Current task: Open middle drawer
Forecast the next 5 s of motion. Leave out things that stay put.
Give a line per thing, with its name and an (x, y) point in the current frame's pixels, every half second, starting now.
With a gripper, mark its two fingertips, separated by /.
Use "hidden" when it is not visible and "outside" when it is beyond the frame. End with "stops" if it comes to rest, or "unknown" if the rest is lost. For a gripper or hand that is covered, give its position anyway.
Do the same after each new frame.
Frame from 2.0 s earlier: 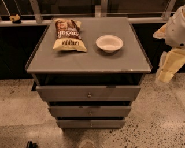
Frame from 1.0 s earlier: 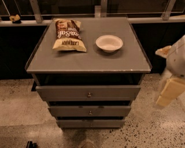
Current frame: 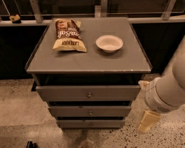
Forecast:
robot gripper: (139, 83)/(140, 132) (139, 84)/(140, 136) (133, 94)/(134, 140) (125, 109)/(125, 146) (120, 114)/(119, 147) (115, 114)/(116, 147) (121, 110)/(116, 147) (132, 110)/(119, 142) (134, 113)/(121, 145) (134, 116)/(121, 147) (130, 119)/(120, 147)

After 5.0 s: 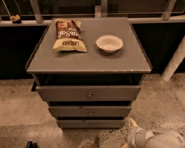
robot gripper: (130, 119)/(120, 147) (128, 117)/(118, 147) (125, 111)/(114, 143) (125, 112)/(114, 144) (124, 112)/(114, 144) (119, 111)/(109, 142) (111, 115)/(100, 144) (109, 119)/(96, 146) (109, 118)/(95, 143) (109, 113)/(95, 139) (108, 109)/(95, 134)

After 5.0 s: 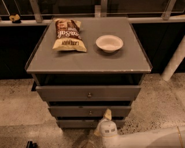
gray drawer with metal knob: (90, 110) (90, 110) (90, 110) (90, 110) (90, 110) (90, 111) (90, 112) (90, 112) (90, 113) (90, 114) (89, 116)
robot gripper: (108, 109)/(95, 134) (109, 104)/(96, 127) (108, 102)/(95, 123) (107, 102)/(96, 119) (105, 103)/(101, 112) (105, 104)/(101, 113) (104, 106)/(101, 115) (104, 106)/(101, 116) (105, 106)/(101, 116) (104, 110)/(101, 120) (103, 114)/(101, 123)

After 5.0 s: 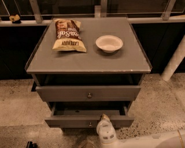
robot gripper: (103, 114)/(101, 123) (103, 115)/(101, 124) (103, 117)/(101, 125) (103, 117)/(101, 125) (107, 114)/(98, 131) (110, 111)/(95, 137) (110, 111)/(95, 138) (109, 110)/(95, 139) (107, 114)/(96, 135) (104, 118)/(99, 130) (102, 122)/(101, 125)

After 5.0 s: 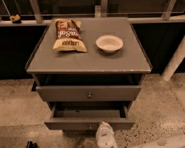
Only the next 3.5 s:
robot gripper: (102, 122)/(101, 125) (103, 120)/(101, 124) (104, 118)/(102, 122) (106, 116)/(104, 119) (108, 114)/(106, 116) (110, 116)/(108, 118) (110, 118)/(108, 120) (110, 117)/(108, 120)

